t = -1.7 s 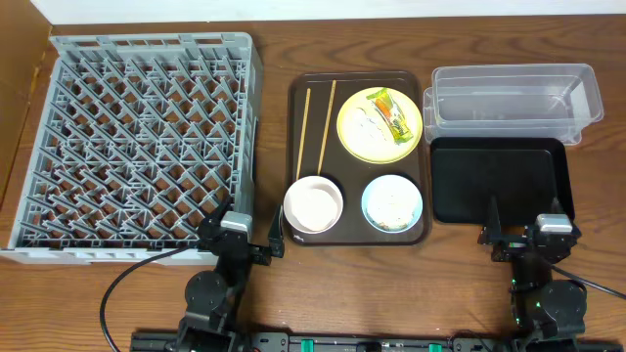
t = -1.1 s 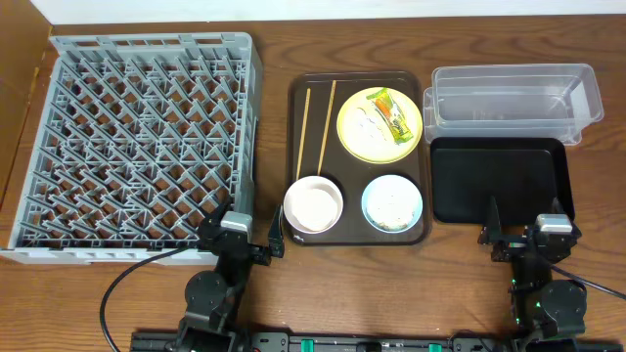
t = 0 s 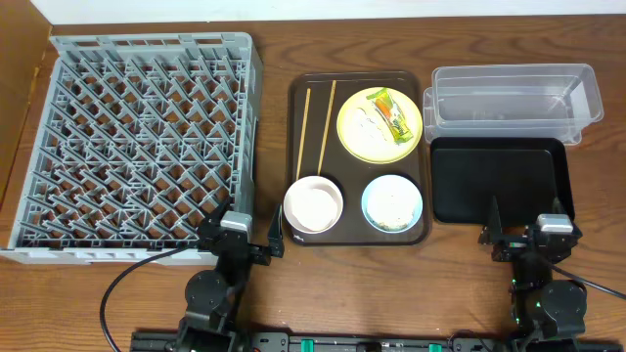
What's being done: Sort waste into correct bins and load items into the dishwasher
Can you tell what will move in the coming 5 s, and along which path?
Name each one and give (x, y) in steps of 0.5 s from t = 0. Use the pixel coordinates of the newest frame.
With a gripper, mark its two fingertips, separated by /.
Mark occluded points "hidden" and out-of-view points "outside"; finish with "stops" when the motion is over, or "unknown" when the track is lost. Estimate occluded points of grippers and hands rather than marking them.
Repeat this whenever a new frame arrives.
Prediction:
crumpled white napkin: (369, 120) (369, 120) (369, 120) (369, 120) (371, 118) (432, 112) hidden (474, 106) (474, 106) hidden hidden
green and orange snack wrapper: (390, 115) (390, 115) (390, 115) (390, 115) hidden (390, 115) (390, 115) (392, 119) (476, 108) hidden hidden
light blue bowl: (392, 203) (392, 203) (392, 203) (392, 203) (392, 203) (392, 203) (392, 203) (392, 203) (392, 203) (392, 203) (397, 188)
rice leftovers: (392, 205) (392, 205) (392, 205) (392, 205) (392, 205) (392, 205) (392, 205) (392, 205) (392, 205) (392, 205) (397, 191)
left gripper: (229, 198)/(280, 205) (263, 188)/(285, 208) (296, 177)/(290, 211) (311, 183)/(297, 217) stops
right gripper: (494, 197)/(557, 198) (471, 194)/(504, 182) (448, 192)/(451, 165) (373, 146)/(377, 126) (361, 132)/(371, 119) (423, 114)/(430, 108) (391, 121)/(400, 100) (388, 126)/(397, 117) (464, 105)/(468, 100) (401, 154)/(407, 130) (394, 163)/(400, 144)

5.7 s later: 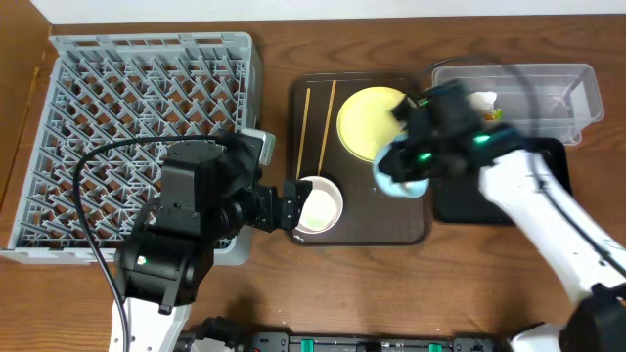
light blue bowl: (403, 167) (433, 165) (462, 162) (484, 158) (475, 148) (434, 148) (385, 193) (385, 195) (381, 200) stops
rice leftovers: (403, 170) (441, 177) (478, 183) (509, 188) stops
left gripper: (311, 183)/(297, 217) (311, 183)/(297, 217) (311, 183)/(297, 217) (311, 183)/(297, 217) (311, 183)/(297, 217) (311, 183)/(297, 217) (311, 183)/(297, 217) (306, 186)/(299, 214) (298, 192)/(300, 208) (312, 188)/(316, 208) (306, 184)/(311, 204)
right gripper: (385, 174)/(390, 163) (423, 168)/(424, 158) (461, 162)/(458, 153) (489, 156)/(483, 147) (480, 150)/(474, 141) (434, 152)/(427, 144) (363, 212)/(371, 206) (374, 201)/(378, 190) (390, 187)/(386, 168) (392, 187)/(388, 170) (374, 197)/(368, 180)

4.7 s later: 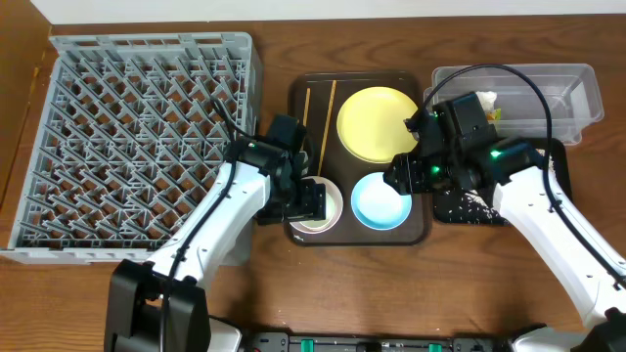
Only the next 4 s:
white cup: (315, 207) (315, 207) (323, 201) (330, 188) (333, 182) (329, 185) (325, 180) (324, 175) (322, 169)
left gripper: (317, 187)/(322, 208) (299, 183)/(303, 201) (274, 188)/(279, 204) (292, 178)/(299, 181) (311, 175)/(319, 169) (315, 184)/(324, 179) (317, 184)/(326, 180) (316, 181)/(325, 176) (315, 177)/(324, 171)
right gripper: (393, 188)/(388, 171) (362, 202)/(355, 186) (335, 204)/(332, 189) (345, 185)/(343, 172) (354, 173)/(351, 160) (351, 174)/(347, 158) (349, 169)/(347, 151) (348, 161)/(350, 140) (348, 153)/(353, 129)

